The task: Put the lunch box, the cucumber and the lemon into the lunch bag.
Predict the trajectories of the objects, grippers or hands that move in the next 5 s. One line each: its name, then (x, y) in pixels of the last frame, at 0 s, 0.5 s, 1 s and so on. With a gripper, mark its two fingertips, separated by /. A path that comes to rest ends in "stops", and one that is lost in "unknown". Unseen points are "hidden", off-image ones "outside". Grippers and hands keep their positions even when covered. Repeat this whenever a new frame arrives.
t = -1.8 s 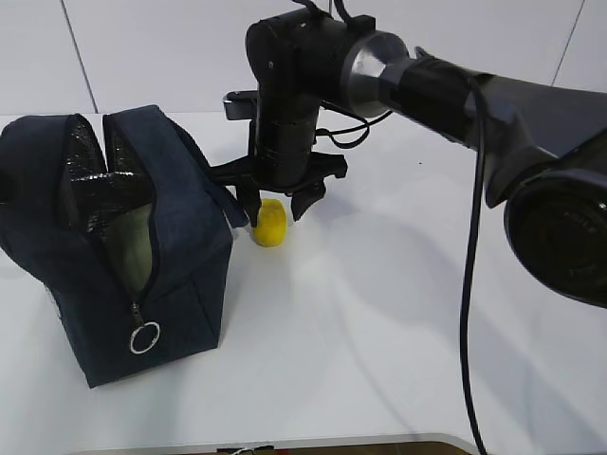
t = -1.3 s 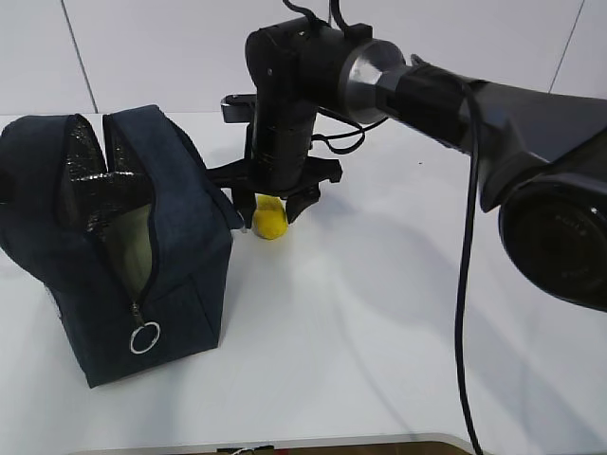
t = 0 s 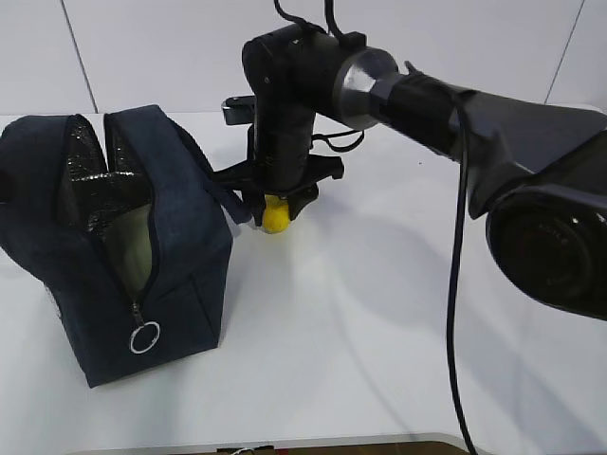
yellow lemon: (275, 211) (271, 131) (208, 86) (139, 67) (126, 74) (132, 131) (133, 177) (156, 201) (188, 230) stops
navy lunch bag: (123, 241) (124, 240) (127, 235) (131, 224) stops
green lunch box: (133, 258) (134, 257) (141, 253) (153, 247) stops
robot's left gripper: (22, 190)/(23, 190) (26, 185)/(28, 184) (38, 170)/(39, 169) (54, 137)/(55, 136) stops
robot's right gripper: (262, 217)/(290, 212) (259, 135)/(287, 130) (201, 90)/(233, 91) (117, 67)/(154, 78) (109, 58)/(148, 70) (146, 147)/(183, 150) (128, 187)/(165, 187) (119, 182)/(166, 179) (136, 124)/(186, 116) (216, 79)/(258, 79) (213, 117)/(252, 124)

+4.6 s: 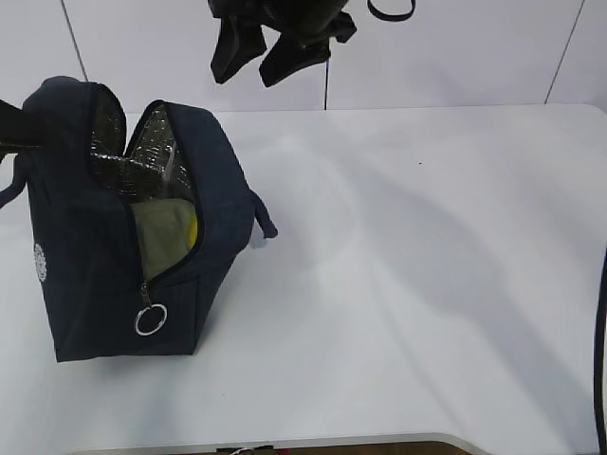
yellow lemon: (188, 230) (188, 230) (188, 230) hidden (258, 190) (303, 177) (332, 191) (341, 182) hidden hidden hidden
navy lunch bag: (132, 220) (132, 220) (132, 220) (140, 218) (211, 185) (264, 177) (298, 194) (315, 192) stops
green lunch box: (156, 247) (156, 247) (156, 247) (161, 245) (225, 211) (275, 201) (310, 215) (323, 207) stops
robot's left gripper: (55, 134)/(56, 133) (55, 134)/(56, 133) (55, 134)/(56, 133) (61, 138)/(62, 137) (156, 109)/(157, 108) (209, 112)/(210, 111) (264, 125)/(265, 125) (282, 136)/(283, 136) stops
robot's right gripper: (221, 76)/(262, 80) (211, 132)/(249, 139) (212, 142)/(227, 145) (239, 135)/(240, 135) (272, 102)/(272, 102) (327, 96)/(327, 95) (357, 120)/(357, 120) (357, 101)/(358, 101) (352, 105)/(352, 105) (338, 107)/(343, 107) (321, 95)/(346, 95)

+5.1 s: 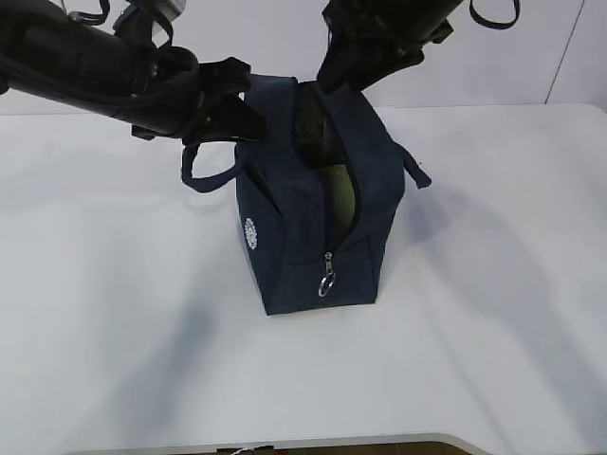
robot's right gripper: (325, 86)/(351, 86) (344, 78)/(370, 75) (374, 9)/(404, 6) (427, 16)/(460, 11) (482, 111)/(515, 98) (477, 221)/(503, 200) (493, 330)/(515, 299) (488, 422)/(501, 372) (474, 383)/(487, 332) (466, 328)/(486, 286) (427, 358)/(443, 319)

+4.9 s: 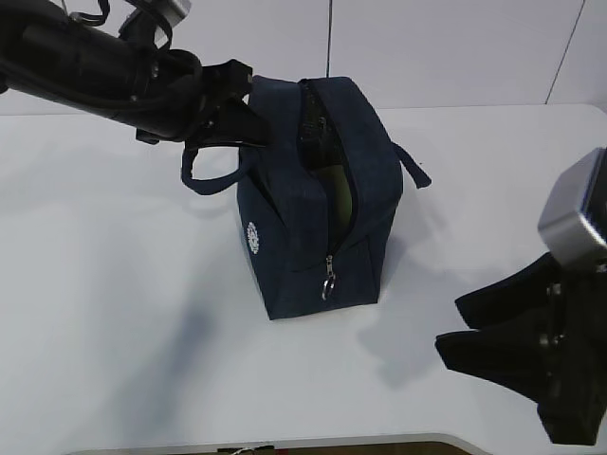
green lunch box: (328, 209) (328, 209) (329, 210) (330, 211) (336, 213) stops
robot's left gripper: (287, 141)/(288, 140) (287, 141)/(288, 140) (289, 144)/(291, 144) (294, 150)/(295, 150) (308, 147)/(309, 147) stops
robot's right gripper: (438, 354)/(455, 316) (380, 370)/(387, 325) (358, 351)/(365, 310) (349, 332)/(361, 300) (345, 322)/(358, 292) (349, 312)/(363, 284) (349, 312)/(363, 284) (336, 316)/(355, 280) (334, 299)/(353, 266) (343, 284)/(350, 272) (349, 279)/(350, 276)

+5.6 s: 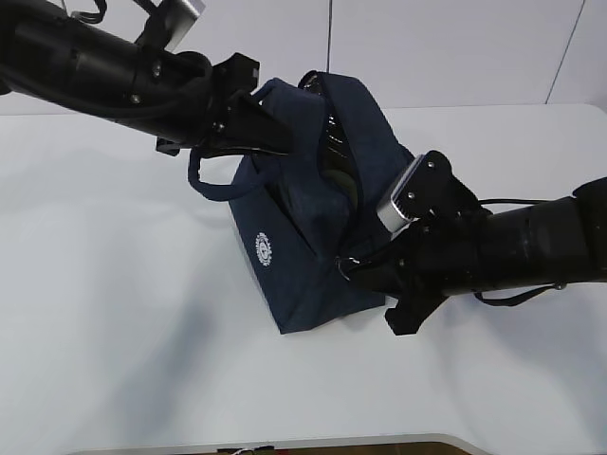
navy lunch bag: (322, 201) (322, 202) (322, 202) (322, 204) (323, 206) (324, 209) (325, 210) (325, 211) (327, 216) (336, 213) (342, 210)
green lunch box: (335, 211) (336, 213) (337, 214) (338, 216) (339, 218) (340, 221) (340, 222) (340, 223) hidden hidden hidden
robot's left gripper: (310, 150)/(311, 149) (310, 150)/(311, 150) (310, 150)/(311, 150) (310, 150)/(311, 150) (310, 150)/(311, 149) (310, 150)/(311, 149) (310, 150)/(311, 149) (310, 149)/(311, 149) (310, 149)/(311, 149) (312, 150)/(313, 149) (323, 128)/(324, 127)
robot's right gripper: (349, 278)/(350, 276) (346, 280)/(350, 272) (348, 278)/(348, 277) (354, 285)/(355, 285) (365, 288)/(365, 287) (368, 312)/(368, 312) (374, 300)/(374, 300) (369, 268)/(369, 268) (376, 278)/(376, 278) (396, 276)/(396, 276) (423, 234)/(423, 234)

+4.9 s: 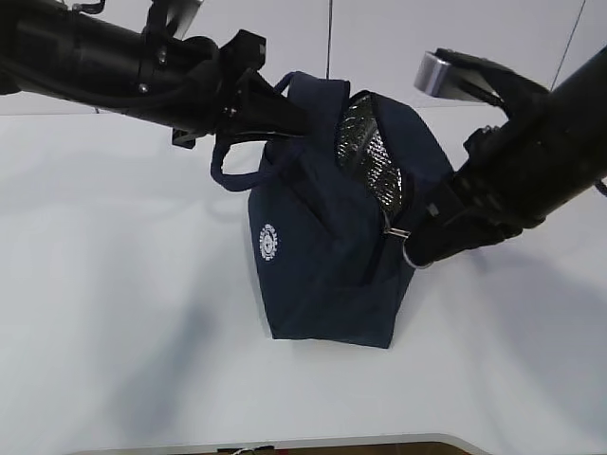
navy lunch bag: (342, 210) (342, 210) (342, 213) (343, 218) (344, 223) (343, 224) (342, 224) (339, 224) stops
robot's left gripper: (323, 130)/(323, 129) (323, 128)/(324, 127) (313, 136)/(335, 118) (315, 130)/(342, 111) (306, 154)/(332, 144) (285, 176)/(315, 171) (326, 200)/(362, 206) (341, 228)/(383, 235) (338, 253)/(379, 261) (352, 255)/(357, 256) (352, 253)/(353, 253)
robot's right gripper: (414, 253)/(414, 253) (426, 220)/(427, 220) (439, 235)/(440, 235) (437, 232)/(438, 232) (435, 223)/(435, 223) (431, 218)/(432, 217) (428, 219)/(429, 219) (420, 218)/(420, 218) (413, 216)/(413, 216) (412, 216)/(413, 216) (408, 196)/(408, 196)

